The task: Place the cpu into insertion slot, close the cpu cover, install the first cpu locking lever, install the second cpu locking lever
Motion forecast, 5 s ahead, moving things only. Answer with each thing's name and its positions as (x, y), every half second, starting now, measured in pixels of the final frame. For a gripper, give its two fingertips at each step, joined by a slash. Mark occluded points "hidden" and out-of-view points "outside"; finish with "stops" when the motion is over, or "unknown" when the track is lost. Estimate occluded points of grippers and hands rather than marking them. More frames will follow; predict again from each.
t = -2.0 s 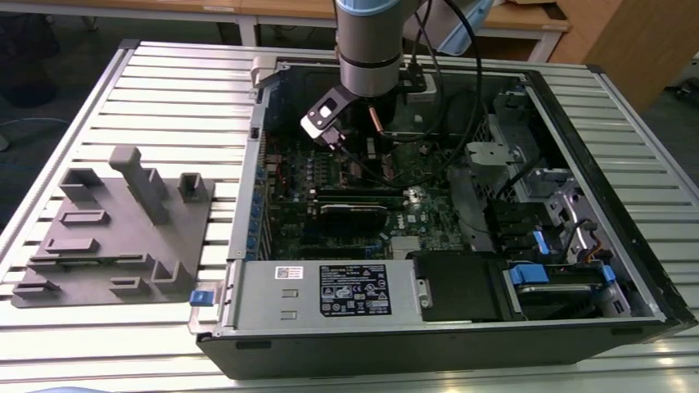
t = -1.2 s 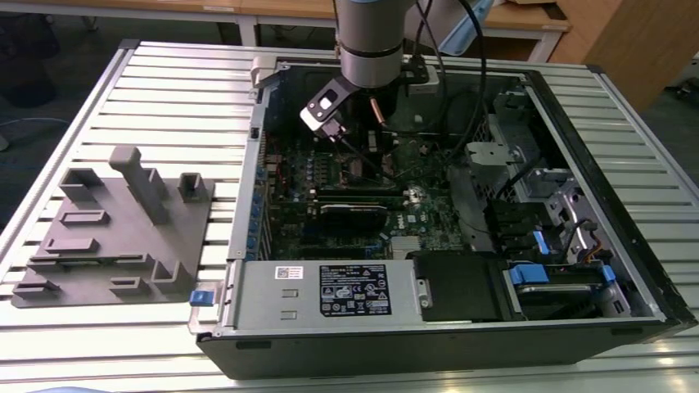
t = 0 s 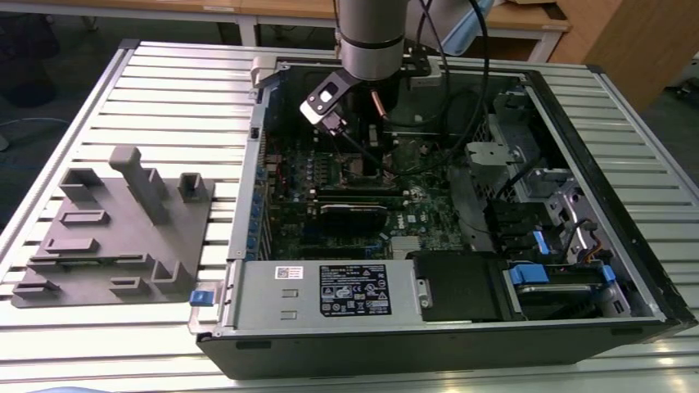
gripper: (370, 175)/(367, 149) (370, 173)/(367, 153) (369, 169)/(368, 158) (369, 165)/(368, 162) (368, 163)/(368, 163) (366, 163)/(366, 163) stops

